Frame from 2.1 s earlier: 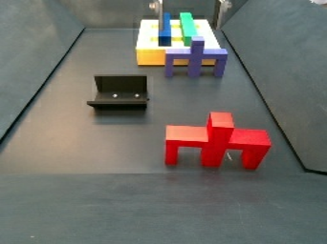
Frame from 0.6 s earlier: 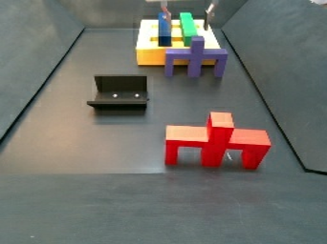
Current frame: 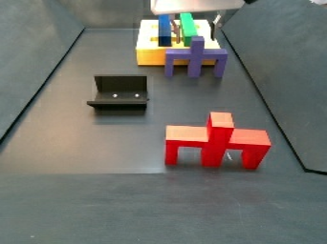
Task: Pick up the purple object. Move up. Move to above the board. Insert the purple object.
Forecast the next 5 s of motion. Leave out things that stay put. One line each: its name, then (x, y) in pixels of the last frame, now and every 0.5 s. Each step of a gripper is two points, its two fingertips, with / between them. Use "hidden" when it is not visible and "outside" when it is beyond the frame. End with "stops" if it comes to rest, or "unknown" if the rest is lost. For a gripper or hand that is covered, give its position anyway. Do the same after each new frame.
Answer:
purple three-legged block: (196, 58) (195, 57) (194, 56) (193, 55) (192, 53) (192, 46) (193, 21) hidden hidden hidden hidden
gripper: (178, 42)/(210, 39) (178, 47)/(210, 44) (185, 44)/(200, 43) (184, 44)/(198, 43) (185, 41)/(199, 41) (184, 35)/(198, 35) outside outside outside outside outside

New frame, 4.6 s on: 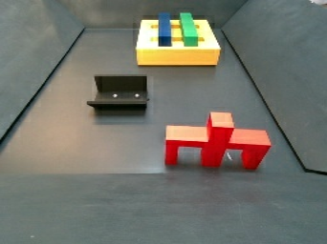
purple three-legged block: hidden hidden (174, 0) (178, 2) (175, 4) (175, 4) (176, 2) (178, 0) (185, 0) (195, 0) (188, 1)

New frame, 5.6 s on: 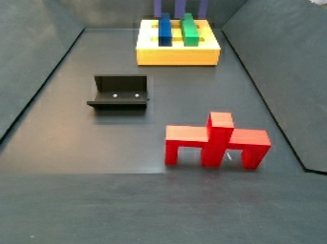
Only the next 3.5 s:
purple three-legged block: (180, 2) (178, 1) (177, 6) (176, 10) (176, 12) (176, 11) (176, 11) (176, 14)
gripper: outside outside outside outside outside outside outside (170, 1)/(181, 0)

